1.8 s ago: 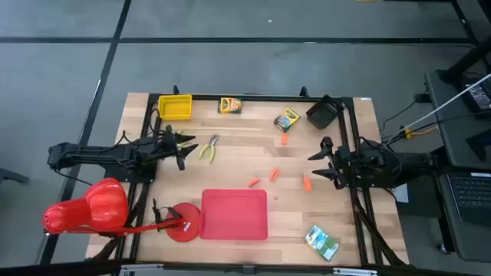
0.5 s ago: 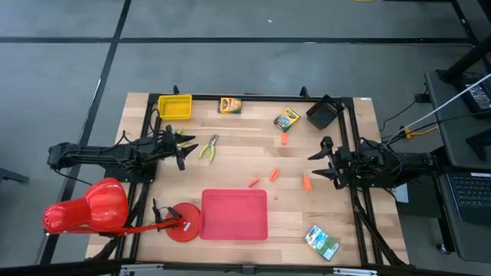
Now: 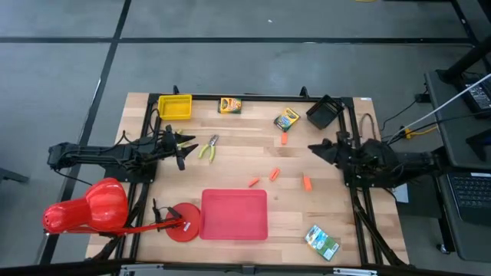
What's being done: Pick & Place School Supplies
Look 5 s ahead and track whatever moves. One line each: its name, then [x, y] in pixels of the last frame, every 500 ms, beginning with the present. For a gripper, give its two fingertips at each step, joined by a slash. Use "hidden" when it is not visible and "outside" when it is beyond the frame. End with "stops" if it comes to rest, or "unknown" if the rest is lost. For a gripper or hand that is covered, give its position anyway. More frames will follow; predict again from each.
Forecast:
blue and green crayon box: [322, 242] [322, 242] [322, 242] [322, 242] [322, 242] [322, 242] [322, 242] [322, 242] [323, 244] [317, 244] [292, 225]
robot's left gripper: [196, 138]/[199, 145] [196, 137]/[199, 144] [191, 128]/[195, 135] [194, 130]/[193, 132] [199, 143]/[196, 145] [215, 143]/[217, 148] [222, 153]/[223, 157] [223, 152]/[224, 155] stops
robot's right gripper: [311, 151]/[307, 148] [305, 146]/[303, 153] [335, 124]/[325, 124] [335, 122]/[326, 117] [312, 170]/[311, 167] [328, 203]/[331, 199] [319, 218]/[319, 211] [313, 228]/[313, 220] [315, 237]/[315, 230] [311, 233]/[310, 233] [279, 217]/[279, 217]

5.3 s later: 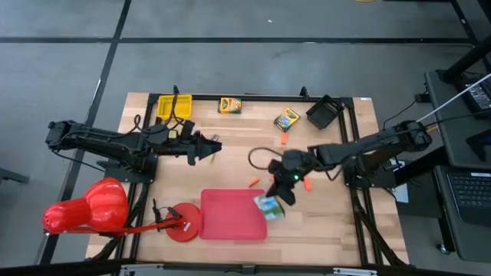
blue and green crayon box: [269, 205] [250, 216] [242, 212] stops
robot's left gripper: [222, 144]/[222, 148] [210, 148]/[209, 153] [198, 148]/[196, 154] [193, 152]/[194, 158] [204, 128]/[209, 129] [213, 113]/[219, 111] [212, 109]/[216, 108] [213, 107]/[216, 106] [218, 111]/[220, 110] stops
robot's right gripper: [265, 195]/[265, 195] [246, 206]/[246, 206] [238, 204]/[240, 201] [226, 149]/[229, 146] [237, 133]/[239, 130] [257, 136]/[260, 132] [279, 136]/[282, 132] [285, 134]/[287, 130] stops

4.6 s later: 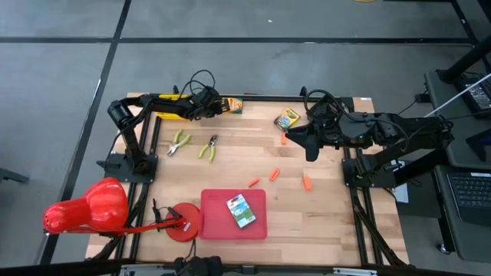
yellow and green crayon box: [231, 106] [231, 106] [231, 106] [232, 106] [234, 106] [235, 105] [236, 105] [231, 122] [223, 149] [233, 183] [241, 209]
robot's left gripper: [218, 110]/[221, 109] [217, 108]/[220, 107] [216, 108]/[219, 107] [219, 110]/[221, 110] [221, 108]/[222, 108] [222, 109]/[222, 109] [225, 104]/[225, 104] [232, 110]/[232, 110] [222, 146]/[222, 146] [224, 181]/[224, 181] [238, 212]/[238, 212]
robot's right gripper: [285, 135]/[288, 131] [285, 135]/[288, 131] [285, 136]/[288, 132] [286, 138]/[288, 134] [287, 138]/[289, 134] [287, 138]/[289, 134] [287, 137]/[289, 133] [287, 133]/[289, 129] [289, 127]/[292, 124] [291, 138]/[294, 135] [296, 171]/[298, 166]

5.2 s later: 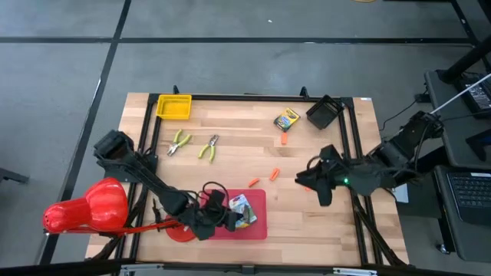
yellow and green crayon box: [242, 217] [239, 219] [232, 219] [226, 224] stops
robot's left gripper: [243, 214]/[243, 214] [237, 215]/[237, 215] [220, 203]/[227, 205] [219, 185]/[224, 188] [238, 168]/[243, 171] [233, 135]/[237, 138] [216, 122]/[219, 125] stops
robot's right gripper: [295, 181]/[297, 176] [292, 193]/[294, 188] [285, 201]/[286, 196] [282, 203]/[283, 198] [293, 176]/[298, 173] [283, 151]/[289, 148] [281, 135]/[286, 133] [280, 129]/[280, 129] [288, 130]/[288, 130] [279, 120]/[279, 120] [280, 125]/[280, 125]

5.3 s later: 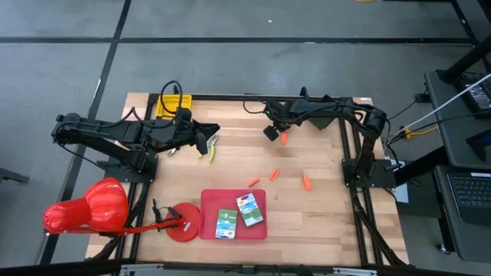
robot's left gripper: [218, 125]/[220, 126] [218, 125]/[220, 126] [219, 127]/[220, 128] [219, 128]/[220, 129] [219, 129]/[220, 130] [219, 131]/[220, 131] [219, 135]/[220, 136] [224, 140]/[225, 141] [218, 143]/[219, 144] [214, 142]/[215, 143] [212, 143]/[213, 144]
robot's right gripper: [280, 125]/[280, 125] [278, 126]/[278, 126] [281, 121]/[281, 121] [281, 123]/[281, 123] [276, 131]/[276, 131] [266, 145]/[266, 145] [264, 166]/[264, 166] [267, 168]/[267, 168] [272, 159]/[272, 159] [276, 173]/[276, 173] [254, 155]/[254, 155]

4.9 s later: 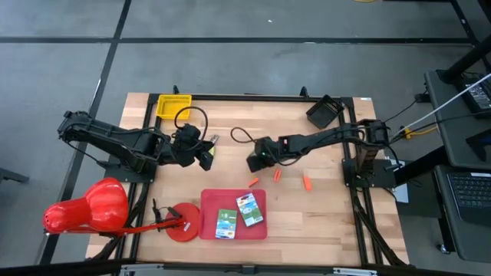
yellow and green crayon box: hidden [259, 152] [256, 152] [253, 154] [252, 154] [252, 154] [252, 154] [252, 154] [251, 154] stops
robot's left gripper: [212, 143]/[213, 144] [211, 144]/[212, 145] [211, 160]/[212, 160] [226, 166]/[227, 166] [234, 161]/[234, 161] [234, 158]/[234, 158] [235, 158]/[235, 158] [237, 157]/[237, 157] [242, 158]/[242, 158] [237, 159]/[237, 159] [234, 159]/[234, 159]
robot's right gripper: [257, 162]/[257, 162] [256, 130]/[256, 130] [272, 145]/[272, 145] [265, 151]/[265, 151] [267, 148]/[267, 148] [268, 149]/[268, 149] [268, 151]/[268, 151] stops

